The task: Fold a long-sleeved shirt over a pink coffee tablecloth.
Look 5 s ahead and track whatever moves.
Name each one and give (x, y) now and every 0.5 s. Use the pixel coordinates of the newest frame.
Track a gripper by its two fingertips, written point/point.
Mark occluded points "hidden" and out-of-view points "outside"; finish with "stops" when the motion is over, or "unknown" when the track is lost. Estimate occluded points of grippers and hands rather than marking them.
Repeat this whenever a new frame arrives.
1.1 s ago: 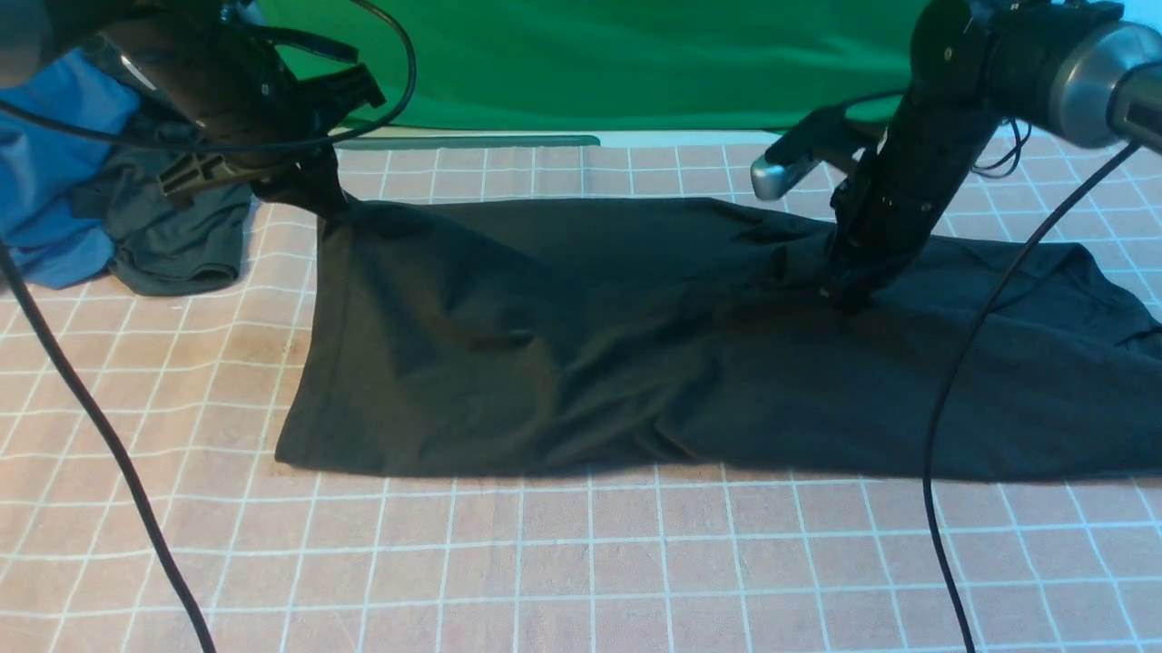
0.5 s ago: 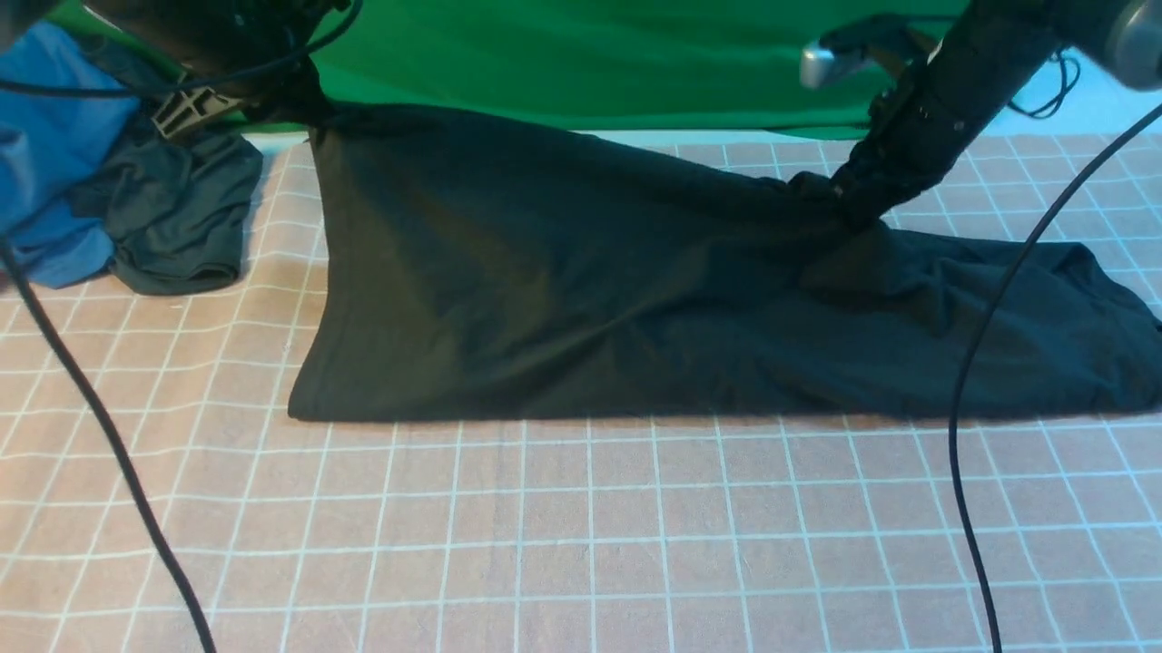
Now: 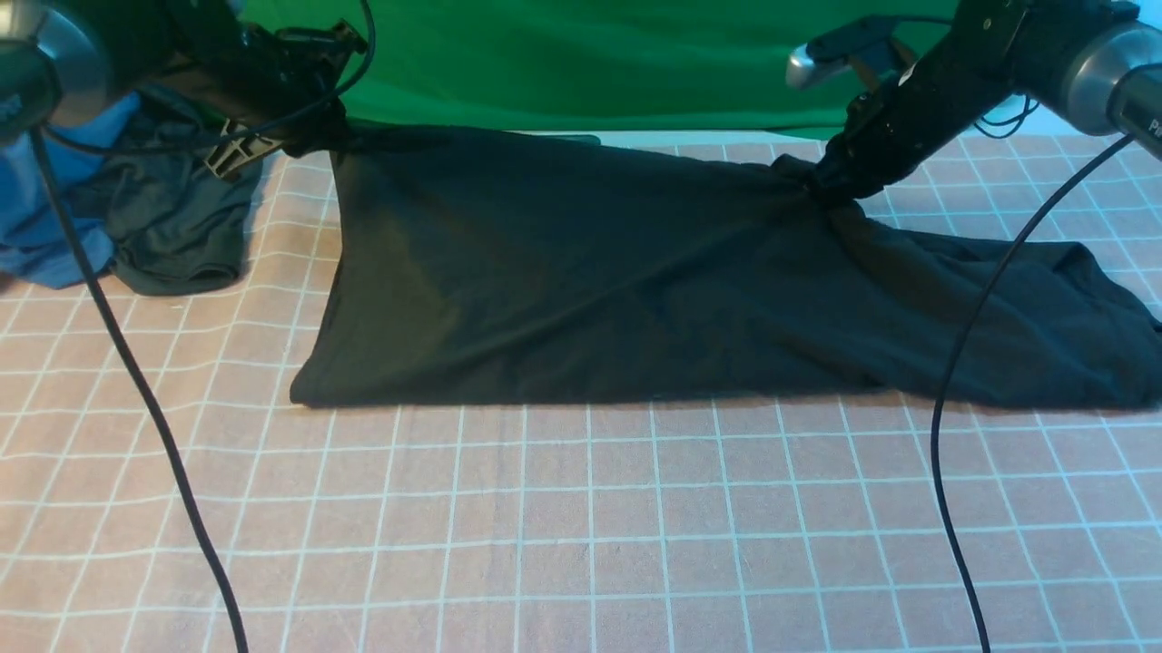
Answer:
dark long-sleeved shirt: (679, 285) (683, 285) (687, 286) (691, 287) (695, 287) (698, 288) (702, 289) (706, 289) (710, 290) (708, 295) (702, 305)
robot's left gripper: (342, 134)/(345, 132) (338, 157)/(352, 146) (341, 160)/(344, 159) (419, 356)/(420, 356) (417, 358)/(419, 357) (418, 356)/(419, 356) (418, 355)/(420, 355) (409, 308)/(411, 308) (289, 310)/(299, 307) (289, 386)/(378, 364) (298, 363)/(303, 362)
robot's right gripper: (820, 195)/(826, 193) (807, 170)/(836, 159) (1050, 98)/(1055, 97) (1035, 238)/(1075, 230) (995, 270)/(1034, 262) (1023, 256)/(1027, 255) (1062, 175)/(1067, 175) (1042, 190)/(1072, 189) (1132, 115)/(1138, 115) (1080, 110)/(1085, 110) (1160, 273)/outside

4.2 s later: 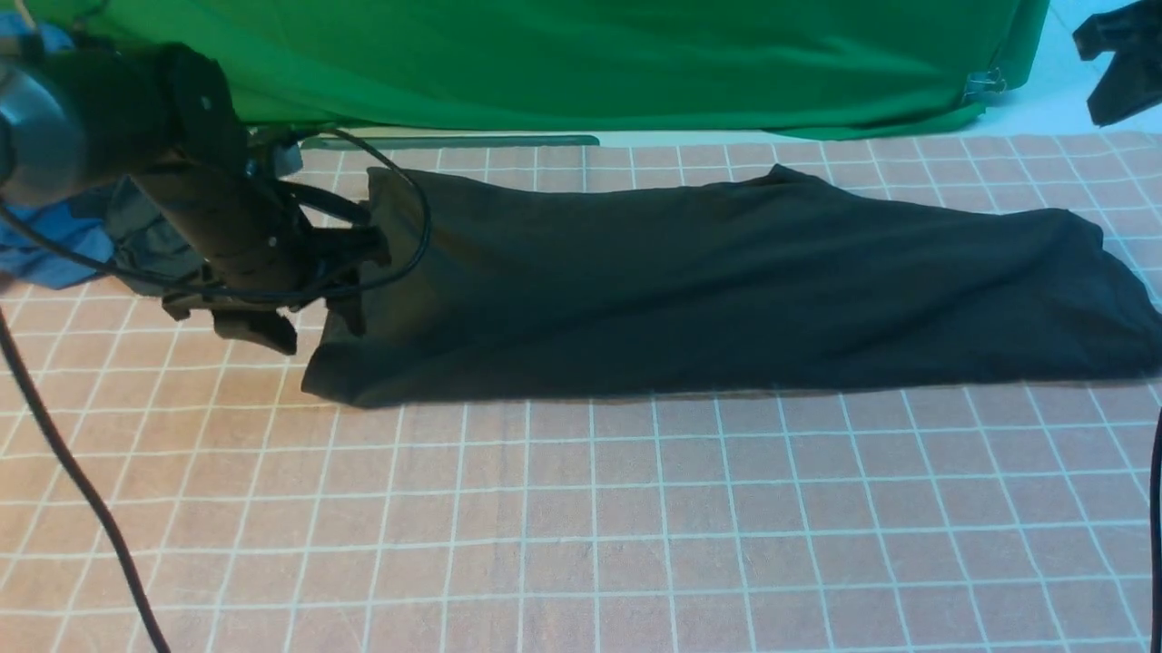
dark long-sleeved shirt: (712, 290) (705, 300) (699, 309) (693, 318) (687, 328) (680, 337) (674, 346) (668, 356) (661, 365) (655, 374) (649, 384)
robot's left gripper: (297, 337)/(356, 323) (319, 394)/(345, 389) (234, 342)/(240, 341) (225, 343)/(232, 341) (208, 337)/(214, 335) (166, 419)/(178, 416) (99, 340)/(178, 319) (309, 348)/(311, 348) (317, 344)/(319, 343) stops
robot's right gripper: (1098, 111)/(1103, 111) (1098, 129)/(1104, 129) outside (1067, 359)/(1118, 367) outside outside (1040, 245)/(1071, 243) (728, 258)/(761, 238) (722, 269)/(729, 263) (695, 230)/(704, 223) (665, 283)/(689, 256)

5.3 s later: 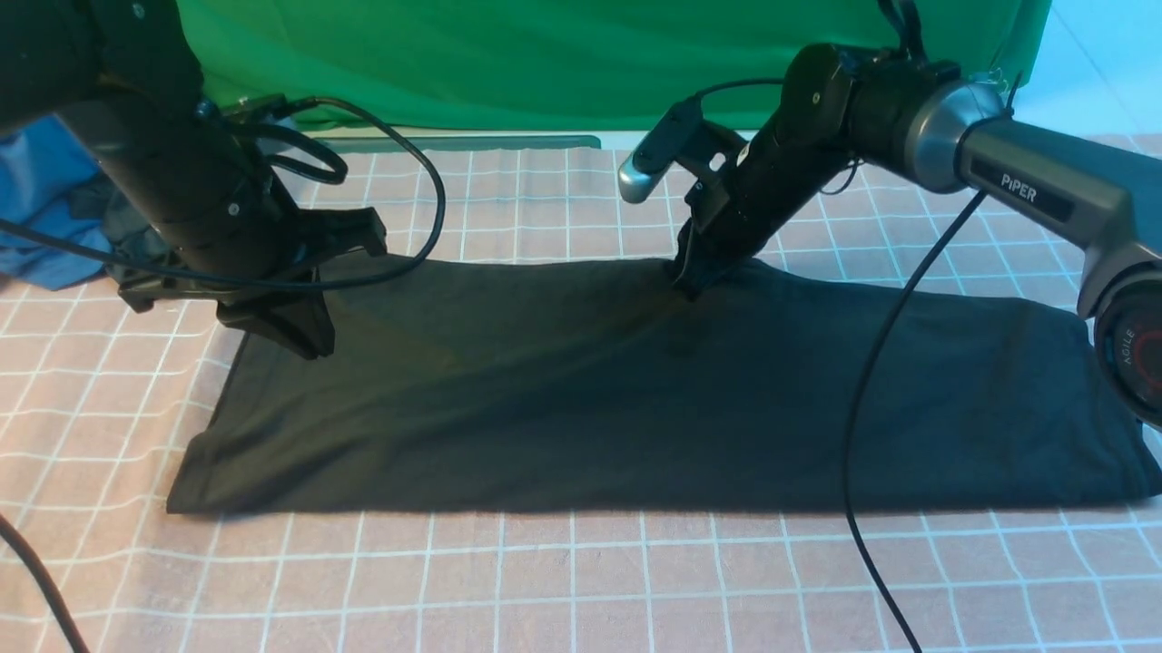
robot's left gripper: (318, 341)/(320, 341) (317, 339)/(319, 339) (317, 339)/(319, 338) (325, 290)/(327, 289) (259, 223)/(267, 221) (270, 261)/(333, 239) (283, 237)/(286, 236) (246, 203)/(248, 203) (297, 238)/(299, 237) (306, 427)/(310, 426) (302, 403)/(307, 401)
robot's right gripper: (675, 273)/(678, 269) (673, 218)/(675, 215) (664, 199)/(673, 188) (733, 156)/(738, 151) (895, 199)/(899, 197) (1028, 187)/(1033, 185) (1059, 128)/(1063, 126) (1057, 130)/(1061, 128) (1056, 210)/(1096, 201) (993, 317)/(1001, 316) (1025, 318)/(1029, 318)

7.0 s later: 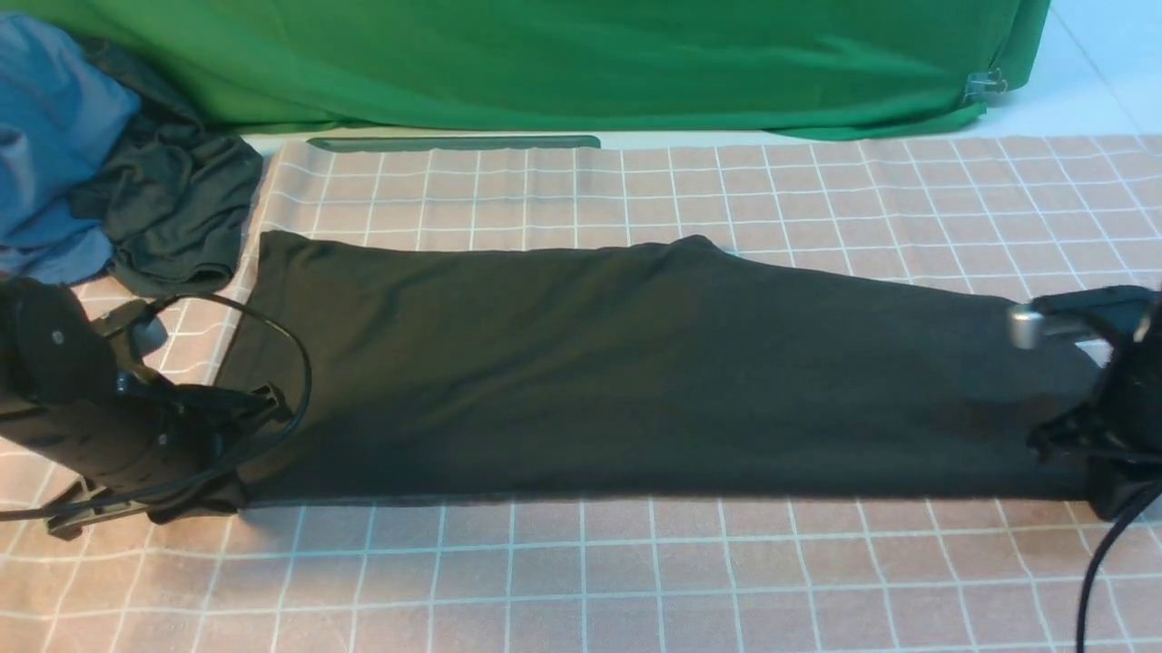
dark long-sleeved shirt: (635, 377) (635, 377) (635, 377) (634, 371) (633, 364) (624, 360) (585, 367) (553, 374) stops
robot's left gripper: (233, 497)/(238, 494) (175, 392)/(180, 389) (175, 434)/(181, 431) (199, 436)/(205, 434) (207, 436)/(212, 433) (217, 431)/(222, 428) (230, 426)/(235, 424) (230, 419)/(235, 417) (232, 418)/(237, 416) (399, 326)/(404, 324) (457, 391)/(462, 389)
robot's right gripper: (1087, 510)/(1093, 509) (1158, 379)/outside (1059, 395)/(1143, 400) (1109, 408)/(1125, 409) (1157, 202)/outside (727, 71)/(744, 72) (455, 173)/(473, 175) (344, 286)/(360, 286) (330, 313)/(394, 305) (740, 132)/(745, 130) (673, 372)/(677, 370)

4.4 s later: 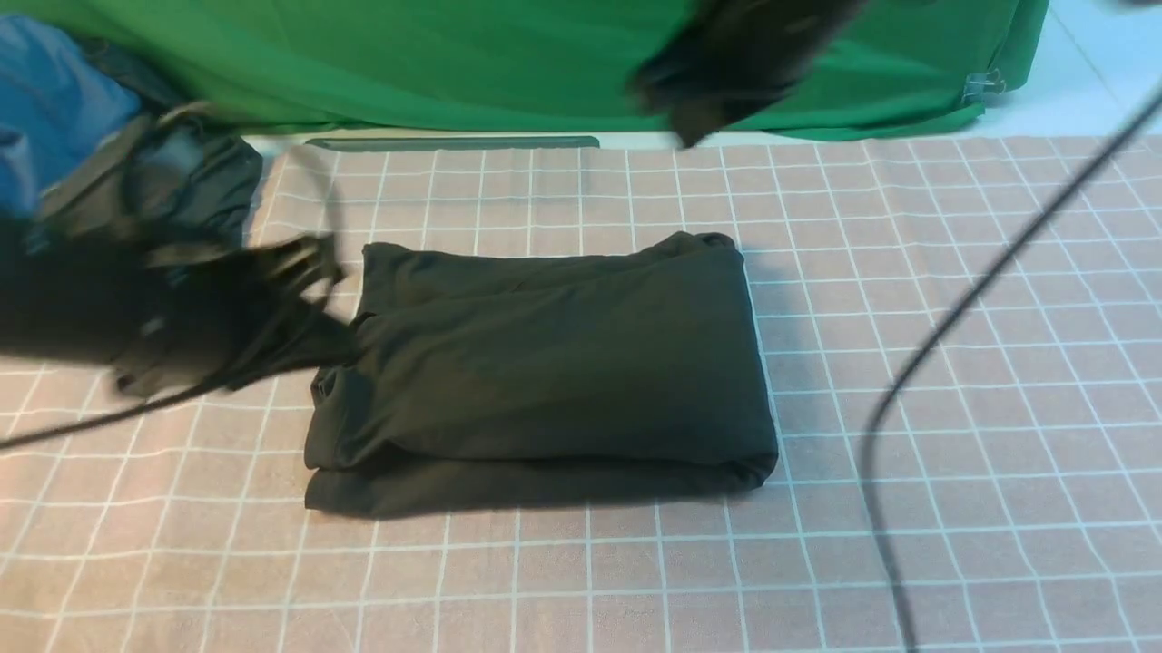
robot's left gripper: (337, 345)/(342, 343) (466, 372)/(471, 370) (386, 446)/(391, 445) (376, 352)/(380, 350) (348, 445)/(353, 443) (327, 372)/(331, 370) (385, 332)/(390, 330) (302, 299)/(307, 297) (86, 287)/(91, 285) outside outside
robot's right gripper: (675, 124)/(679, 122) (687, 331)/(691, 330) (729, 484)/(733, 482) (717, 365)/(721, 363) (742, 431)/(746, 429) (785, 430)/(789, 428) (857, 261)/(862, 259) outside outside outside outside

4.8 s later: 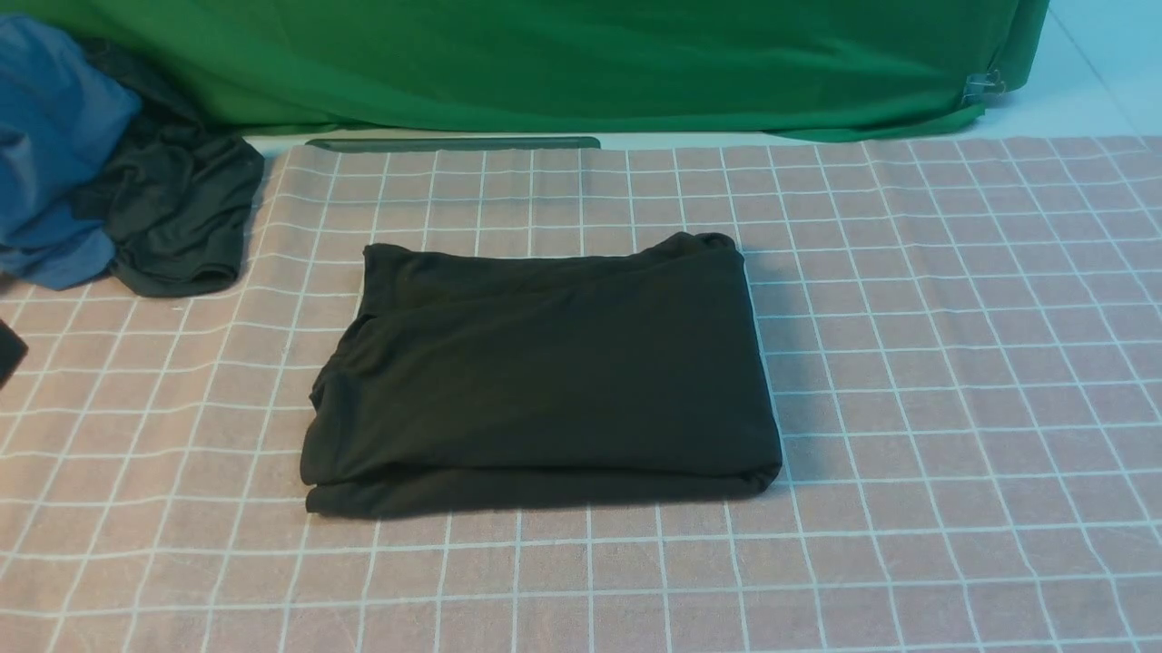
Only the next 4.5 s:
robot's left gripper: outside outside (18, 521)/(24, 520) (54, 564)/(60, 562) stops

